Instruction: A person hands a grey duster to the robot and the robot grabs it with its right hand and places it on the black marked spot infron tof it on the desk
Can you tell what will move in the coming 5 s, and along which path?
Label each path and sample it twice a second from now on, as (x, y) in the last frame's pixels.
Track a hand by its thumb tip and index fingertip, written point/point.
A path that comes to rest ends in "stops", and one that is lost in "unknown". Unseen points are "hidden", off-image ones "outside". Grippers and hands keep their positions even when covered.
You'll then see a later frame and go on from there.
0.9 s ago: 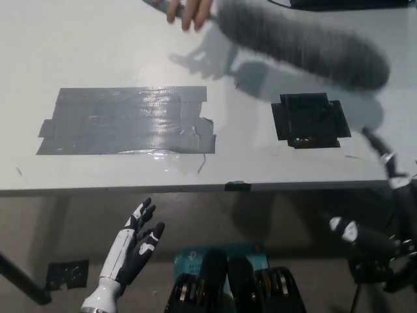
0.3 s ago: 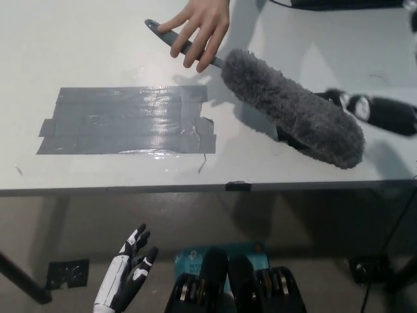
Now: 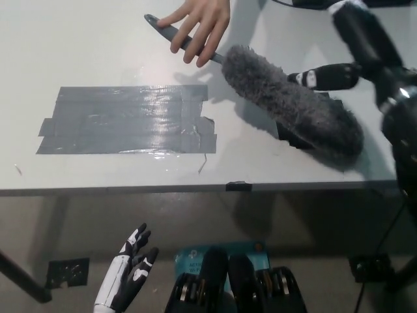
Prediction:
grey fluffy duster: (274, 95) (270, 80) (279, 91) (297, 44) (313, 21) (311, 57) (341, 78) (345, 119) (345, 119) (342, 119) (338, 120)
left robot hand: (156, 248)/(145, 224) (155, 246)/(145, 222) (159, 246)/(145, 220) (160, 245)/(146, 218) (159, 245)/(145, 217) (160, 245)/(145, 217) (161, 240)/(147, 211) (162, 237)/(148, 207) (163, 231)/(150, 203) (164, 238)/(151, 211) (165, 253)/(152, 226)
right robot hand: (287, 78)/(311, 0) (257, 115)/(262, 70) (271, 124)/(275, 89) (297, 69)/(293, 34) (321, 45)/(312, 8) (326, 80)/(310, 39) (339, 83)/(317, 36) (332, 58)/(319, 0) (324, 93)/(320, 4) (308, 185)/(315, 87) (290, 291)/(308, 209)
human hand: (158, 24)/(174, 52) (153, 9)/(169, 37) (166, 17)/(179, 44) outside outside outside outside outside outside outside outside

